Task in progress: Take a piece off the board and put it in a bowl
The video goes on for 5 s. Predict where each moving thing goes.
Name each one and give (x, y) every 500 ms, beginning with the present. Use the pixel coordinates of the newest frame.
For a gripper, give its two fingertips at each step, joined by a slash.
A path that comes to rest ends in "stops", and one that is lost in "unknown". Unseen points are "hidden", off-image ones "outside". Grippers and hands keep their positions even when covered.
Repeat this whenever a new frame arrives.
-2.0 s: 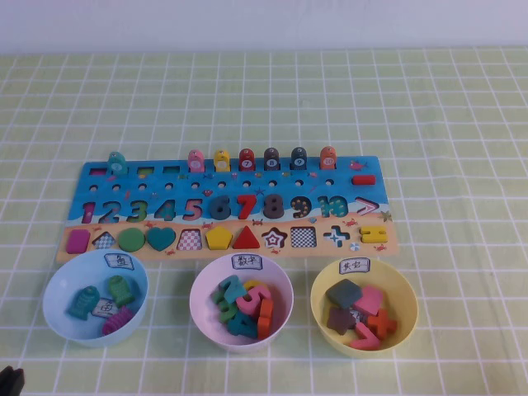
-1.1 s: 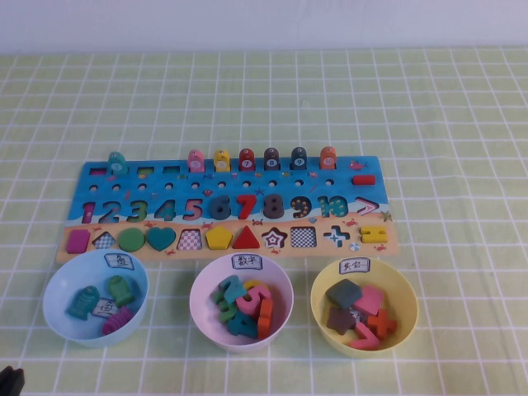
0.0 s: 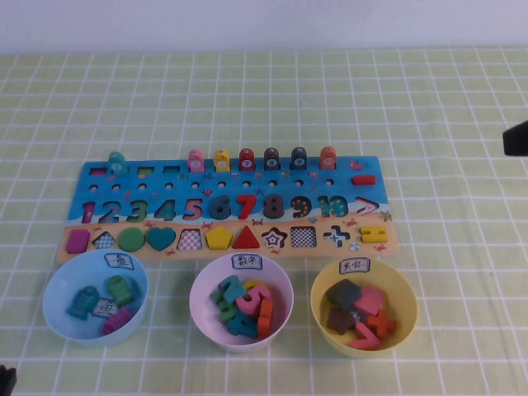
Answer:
orange fish piece numbered 10: (328, 158) (328, 158) (328, 158) (328, 158) (328, 158) (328, 158) (330, 156) (333, 131) (344, 121) (375, 200) (332, 254)
robot's left gripper: (25, 369)/(25, 369) (16, 368)/(16, 368) (9, 367)/(9, 367) stops
robot's right gripper: (508, 144)/(508, 144) (409, 109)/(409, 109) (348, 147)/(348, 147) (319, 145)/(349, 134) (316, 137)/(341, 128) (316, 152)/(340, 144) (325, 161)/(339, 156) (332, 130)/(347, 125) (316, 97)/(332, 89) (404, 216)/(422, 205) (344, 254)/(361, 241)

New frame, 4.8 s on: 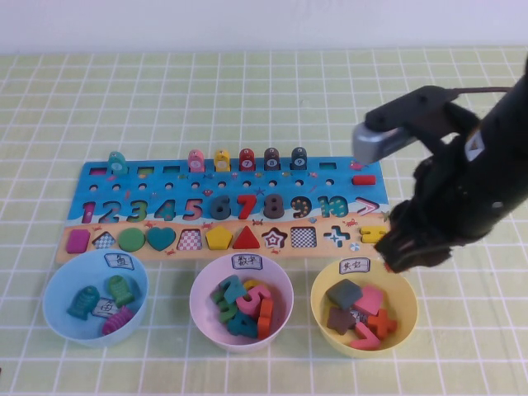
orange fish piece numbered 10: (394, 263) (241, 240) hidden hidden hidden (96, 321) stops
robot's right gripper: (395, 262)/(413, 250) (246, 238)/(260, 224) (112, 280)/(123, 265) (103, 283)/(112, 268) (88, 293)/(106, 266) (110, 216)/(110, 216) (165, 207)/(165, 207) (327, 245)/(328, 245) (461, 281)/(461, 281) outside outside

